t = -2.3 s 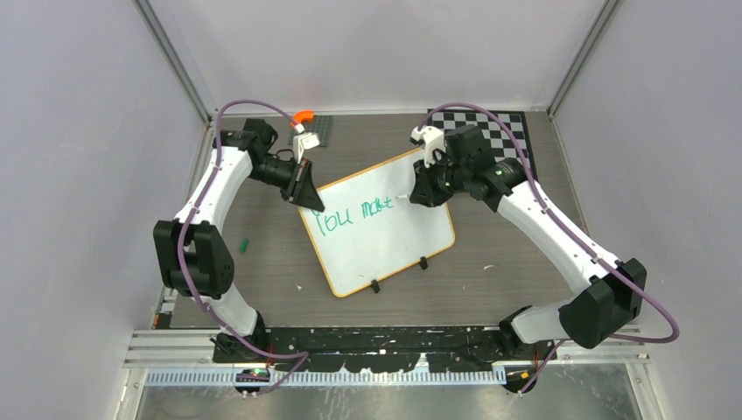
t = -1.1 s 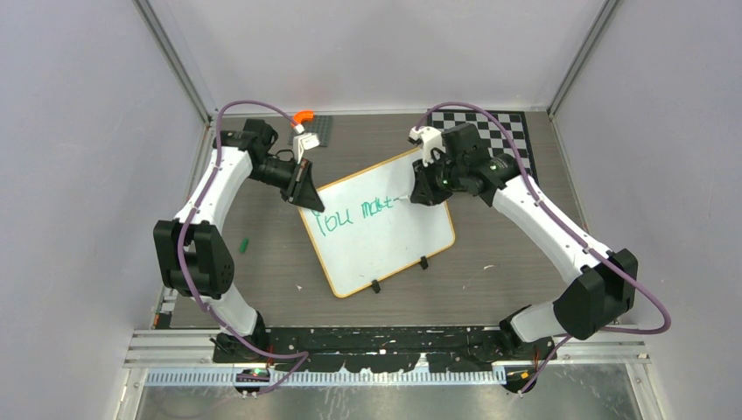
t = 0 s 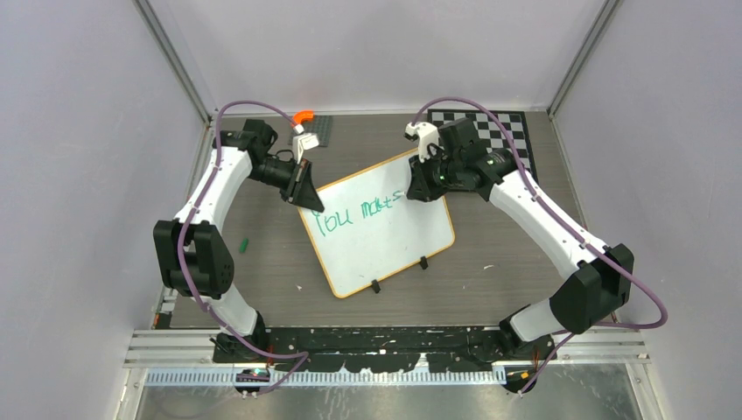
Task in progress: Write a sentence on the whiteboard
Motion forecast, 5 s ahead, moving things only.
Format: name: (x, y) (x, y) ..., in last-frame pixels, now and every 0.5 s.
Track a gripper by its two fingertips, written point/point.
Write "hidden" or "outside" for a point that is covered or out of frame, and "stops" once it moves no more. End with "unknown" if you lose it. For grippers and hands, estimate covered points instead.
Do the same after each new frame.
green marker pen: (407, 195) (410, 203) (416, 194) (416, 194) (419, 200) (420, 201) (418, 197) (408, 208) (397, 224) (386, 247) (376, 250)
robot's right gripper: (410, 195)/(413, 194) (414, 203)/(416, 201) (419, 195)/(421, 193) (418, 193)/(421, 191) (422, 200)/(425, 198) (422, 201)/(425, 199) (424, 194)/(426, 192) (422, 194)/(424, 192) (402, 224)/(405, 221) (390, 250)/(391, 247) (378, 252)/(380, 248)

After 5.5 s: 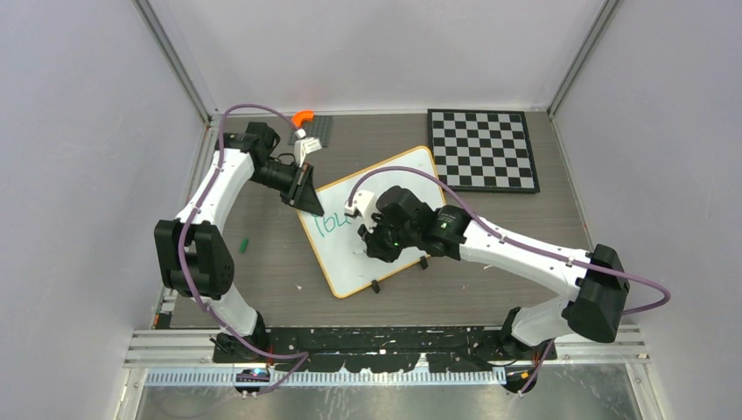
green marker pen: (368, 253) (363, 247) (360, 244) (355, 245) (354, 248) (360, 238) (364, 232) (366, 236) (371, 240) (370, 236) (371, 231)
robot's right gripper: (370, 253)/(371, 249) (367, 248)/(369, 245) (366, 247)/(368, 243) (362, 248)/(364, 244) (363, 254)/(365, 250) (368, 246)/(370, 243) (369, 230)/(371, 227) (371, 246)/(373, 243) (378, 245)/(380, 242) (376, 241)/(377, 238) (381, 238)/(383, 235)

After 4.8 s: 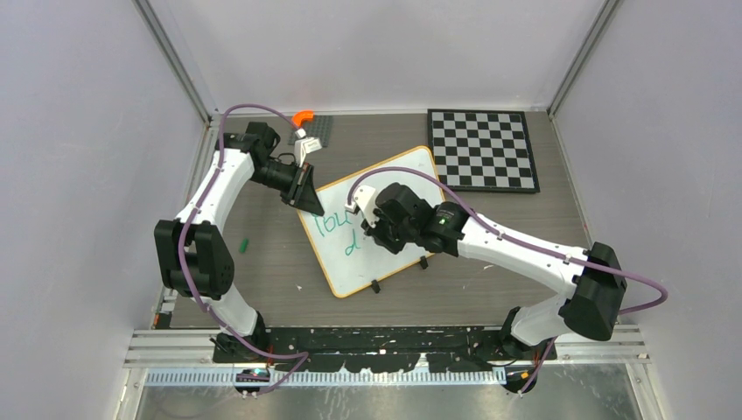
green marker pen: (370, 233) (372, 229) (364, 235) (371, 238) (378, 234) (377, 230) (377, 224) (379, 227) (381, 230) (384, 224) (388, 217)
robot's right gripper: (379, 239)/(381, 236) (381, 236)/(383, 233) (374, 243)/(376, 240) (384, 246)/(386, 243) (387, 241)/(388, 238) (391, 237)/(393, 234) (388, 231)/(390, 227) (389, 241)/(391, 238) (394, 237)/(395, 234) (398, 230)/(400, 227) (399, 226)/(401, 223)

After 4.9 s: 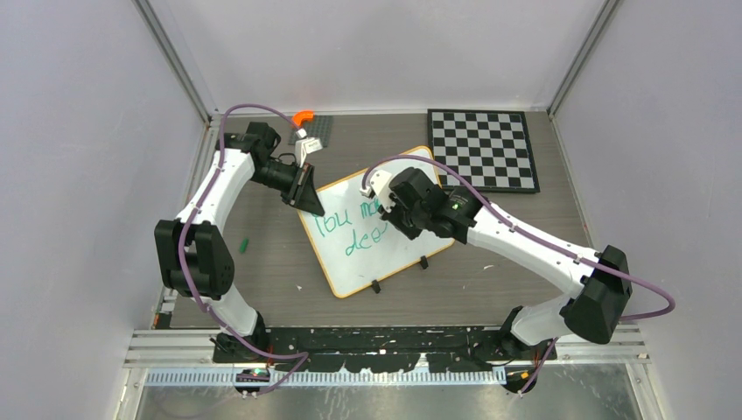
green marker pen: (387, 217) (389, 218) (391, 220) (392, 219) (391, 218) (395, 217) (395, 218) (396, 219) (405, 209) (405, 208) (407, 216)
robot's right gripper: (399, 225)/(401, 222) (403, 246)/(405, 242) (396, 245)/(398, 242) (402, 231)/(405, 228) (403, 229)/(405, 226) (406, 229)/(408, 226) (405, 232)/(407, 230) (403, 235)/(405, 232) (411, 222)/(413, 219) (412, 221)/(415, 218) (416, 232)/(419, 229)

